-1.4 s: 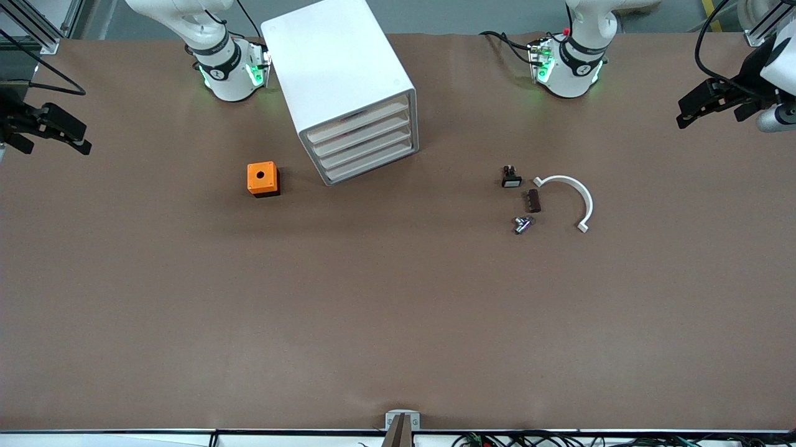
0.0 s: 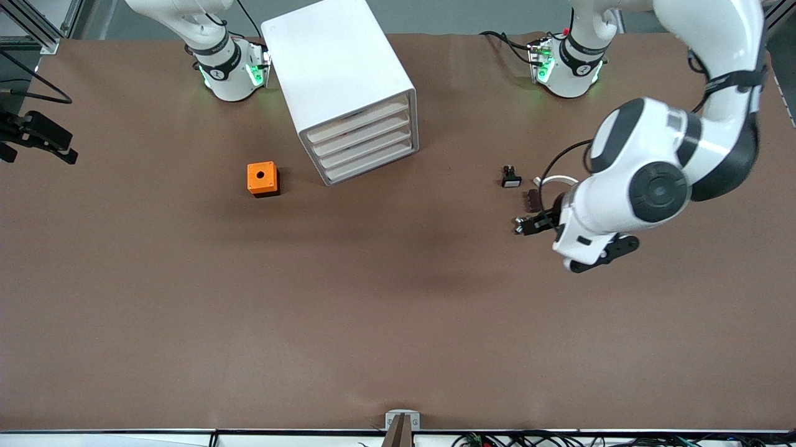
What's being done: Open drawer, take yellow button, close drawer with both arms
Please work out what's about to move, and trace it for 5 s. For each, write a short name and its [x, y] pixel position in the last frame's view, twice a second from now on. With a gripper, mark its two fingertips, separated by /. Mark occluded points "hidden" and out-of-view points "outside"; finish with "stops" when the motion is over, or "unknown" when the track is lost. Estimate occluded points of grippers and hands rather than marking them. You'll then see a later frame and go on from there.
yellow push button with black body: hidden hidden hidden hidden hidden hidden hidden [361, 129] [370, 146] [375, 157] [376, 159]
white cabinet drawer: [341, 78] [341, 78] [341, 78] [341, 78] [341, 78] [341, 78] [341, 78] [349, 99] [361, 122] [366, 134] [367, 135]
robot's left gripper: [529, 223]/[567, 207] [438, 217]/[459, 186] [390, 183]/[393, 147] [381, 157]/[377, 123] [380, 142]/[376, 121] [375, 132]/[371, 116] [368, 121]/[366, 111] [374, 130]/[373, 125] [391, 158]/[390, 154] [395, 167]/[394, 163] [405, 188]/[400, 167]
robot's right gripper: [17, 158]/[73, 160] [8, 161]/[66, 163] [18, 164]/[75, 166] [27, 169]/[84, 169] [26, 169]/[83, 169] [26, 169]/[82, 169] [24, 169]/[81, 170] [31, 173]/[88, 173] [128, 187]/[179, 189] [228, 172]/[273, 184] [316, 153]/[349, 178]

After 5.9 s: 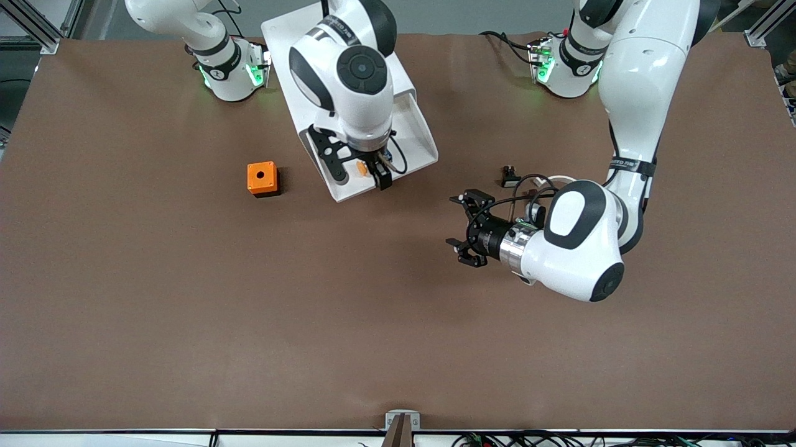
yellow push button with black body: [376, 159] [376, 159] [376, 159] [376, 159] [301, 173] [183, 206] [103, 236] [100, 249] [107, 260] [114, 271] [117, 274]
white cabinet drawer: [367, 135] [367, 135] [367, 135] [367, 135] [367, 135] [367, 135] [360, 121] [354, 107] [348, 93] [341, 80] [341, 78]
robot's left gripper: [448, 237]/[451, 199] [469, 242]/[478, 201] [483, 239]/[499, 201] [484, 235]/[512, 203] [447, 235]/[481, 214] [395, 210]/[431, 200] [372, 180]/[407, 173] [354, 150]/[389, 143] [349, 134]/[383, 126] [357, 133]/[391, 123] [406, 188]/[440, 170]
robot's right gripper: [360, 151]/[378, 183] [368, 140]/[387, 172] [368, 148]/[381, 169] [371, 152]/[379, 166] [308, 155]/[320, 171] [180, 195]/[198, 205] [93, 232]/[113, 236] [72, 252]/[91, 254] [89, 261]/[105, 263] [102, 268]/[117, 270] [105, 271]/[122, 274]

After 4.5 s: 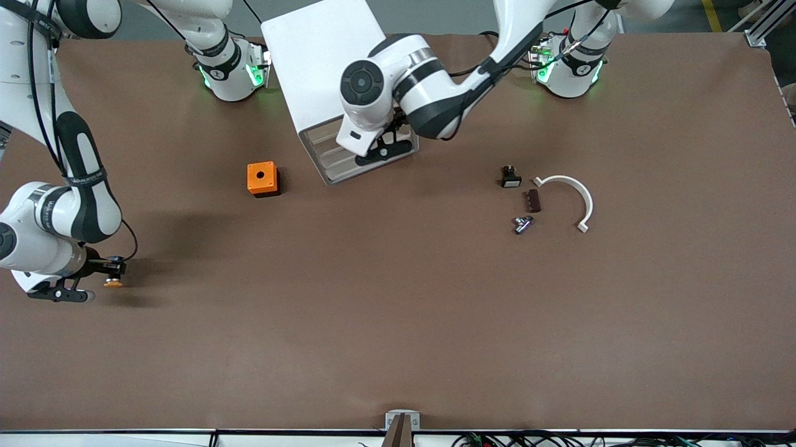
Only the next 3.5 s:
robot's left gripper: [359, 135]/[393, 125] [416, 197]/[450, 178] [495, 242]/[531, 221] [597, 230]/[641, 211] [647, 210]/[695, 200] [662, 185]/[714, 179] [672, 149]/[724, 142] [670, 138]/[722, 130]
robot's right gripper: [103, 269]/[119, 270] [104, 271]/[122, 274] [90, 270]/[125, 276] [80, 258]/[124, 262] [93, 225]/[140, 229] [61, 197]/[112, 199] [38, 176]/[91, 177] [46, 178]/[99, 177]

